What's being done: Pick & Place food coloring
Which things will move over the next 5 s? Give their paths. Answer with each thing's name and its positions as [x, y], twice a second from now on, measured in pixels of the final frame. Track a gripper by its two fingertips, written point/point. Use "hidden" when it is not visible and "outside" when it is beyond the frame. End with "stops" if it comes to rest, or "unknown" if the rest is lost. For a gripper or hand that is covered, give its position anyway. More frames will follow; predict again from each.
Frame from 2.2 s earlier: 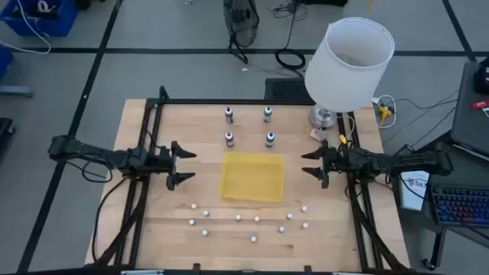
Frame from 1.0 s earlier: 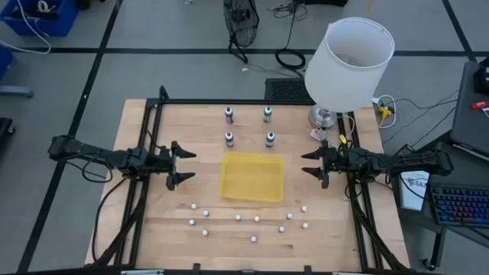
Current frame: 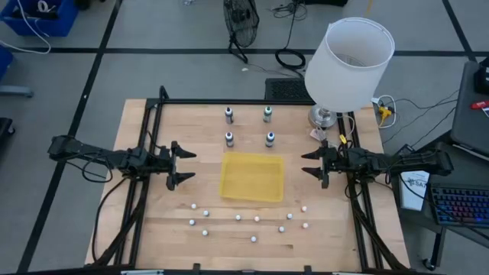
robot's right gripper: [301, 167]/[301, 156] [301, 167]/[301, 156] [301, 167]/[301, 156] [301, 167]/[301, 156] [301, 165]/[301, 156] [302, 166]/[302, 156] [296, 185]/[298, 175] [299, 202]/[304, 193] [301, 208]/[307, 200] stops

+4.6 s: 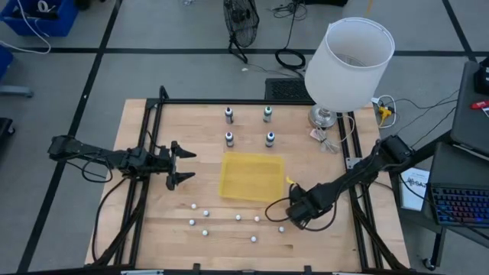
robot's right gripper: [304, 212]/[310, 204] [301, 210]/[307, 202] [302, 208]/[306, 204] [299, 203]/[300, 201] [282, 179]/[282, 177] [255, 167]/[255, 164] [264, 177]/[264, 175] [268, 175]/[269, 173] [268, 178]/[270, 170] [289, 187]/[294, 180] [304, 221]/[309, 215]

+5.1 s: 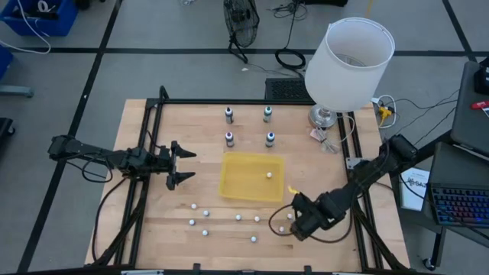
robot's right gripper: [301, 224]/[307, 218] [301, 230]/[307, 224] [301, 229]/[307, 223] [301, 232]/[306, 226] [300, 229]/[305, 223] [300, 229]/[305, 223] [300, 229]/[306, 223] [301, 228]/[306, 222] [302, 228]/[306, 223] [303, 227]/[304, 225] [296, 216]/[297, 214]

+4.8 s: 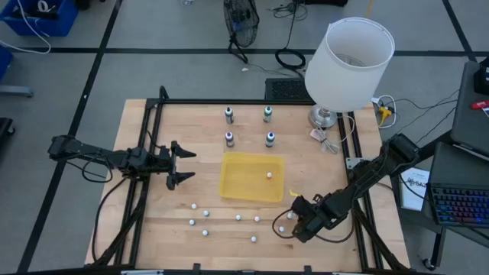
robot's right gripper: [300, 223]/[301, 221] [281, 195]/[282, 192] [262, 181]/[263, 178] [269, 196]/[269, 194] [270, 200]/[271, 196] [270, 200]/[271, 193] [292, 215]/[295, 209] [289, 218]/[291, 212] [287, 220]/[290, 214] [287, 219]/[290, 213] [287, 216]/[288, 213]

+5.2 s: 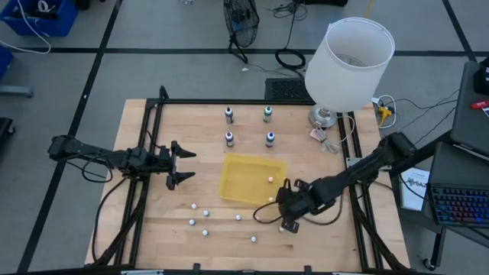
robot's right gripper: [283, 209]/[284, 207] [262, 179]/[263, 177] [268, 191]/[268, 188] [272, 192]/[272, 190] [272, 193]/[273, 188] [269, 193]/[271, 187] [278, 232]/[278, 225] [282, 239]/[282, 232] [285, 236]/[284, 229] [280, 230]/[280, 223] [280, 230]/[279, 223]

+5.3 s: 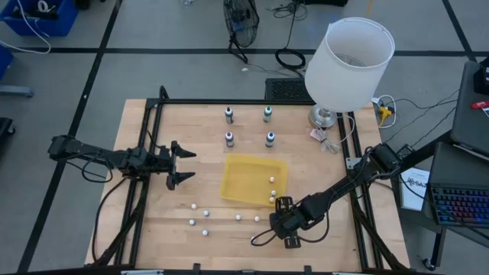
robot's right gripper: [279, 231]/[278, 224] [278, 229]/[277, 227] [266, 206]/[266, 203] [277, 169]/[278, 166] [275, 174]/[276, 172] [272, 175]/[272, 173] [271, 174]/[272, 168] [272, 173]/[274, 167] [276, 165]/[278, 159] [265, 160]/[266, 153] [267, 178]/[267, 171]

